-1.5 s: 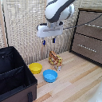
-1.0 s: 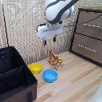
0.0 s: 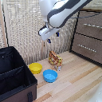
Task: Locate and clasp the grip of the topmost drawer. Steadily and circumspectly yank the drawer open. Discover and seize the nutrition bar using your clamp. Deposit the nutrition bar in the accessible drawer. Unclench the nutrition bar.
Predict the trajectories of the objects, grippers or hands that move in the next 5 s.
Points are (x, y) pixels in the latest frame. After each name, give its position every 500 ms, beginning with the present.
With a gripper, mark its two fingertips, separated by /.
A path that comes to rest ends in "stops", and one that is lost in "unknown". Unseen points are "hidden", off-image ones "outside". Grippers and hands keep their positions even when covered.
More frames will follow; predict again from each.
gripper: (57, 36)/(50, 42) (60, 34)/(54, 41) (63, 34)/(58, 42) (65, 32)/(61, 40) (68, 29)/(64, 38) (74, 25)/(69, 34) (83, 23)/(78, 32) (92, 19)/(87, 29) (96, 20)/(92, 29) (95, 22)/(91, 31) (95, 25)/(93, 28)

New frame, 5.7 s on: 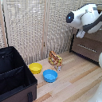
brown fabric drawer with metal handle: (90, 26) (88, 28) (86, 29) stops
gripper: (90, 27)/(90, 28) (84, 29)/(83, 31) (81, 30)/(79, 35) (78, 28)/(75, 37) (79, 30)/(75, 39) (79, 35)/(74, 43) (77, 40)/(71, 47) (73, 45)/(66, 51) (69, 48)/(62, 53) (67, 49)/(59, 53) (65, 48)/(57, 52)

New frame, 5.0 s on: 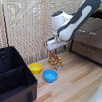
yellow nutrition bar box: (55, 61) (55, 61) (55, 61) (55, 61) (55, 61) (55, 61) (55, 61) (56, 61) (56, 59) (55, 51) (55, 40)
gripper: (65, 48)/(57, 52) (63, 48)/(55, 51) (60, 47)/(52, 50) (57, 48)/(49, 50) (57, 49)/(50, 51) (59, 51)/(51, 53) (60, 56)/(52, 58) (58, 57)/(53, 59) (55, 56)/(53, 57) (54, 47)/(52, 48) (54, 36)/(52, 37)

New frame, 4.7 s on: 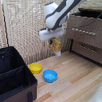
yellow nutrition bar box: (55, 46) (55, 35) (57, 25) (58, 15) (61, 10) (65, 5) (74, 1) hidden hidden hidden (90, 2)
gripper: (54, 43)/(52, 43) (55, 31)/(52, 32) (58, 19)/(55, 19) (58, 10)/(55, 11) (60, 8)/(58, 9) (64, 2)/(62, 3) outside outside outside outside outside

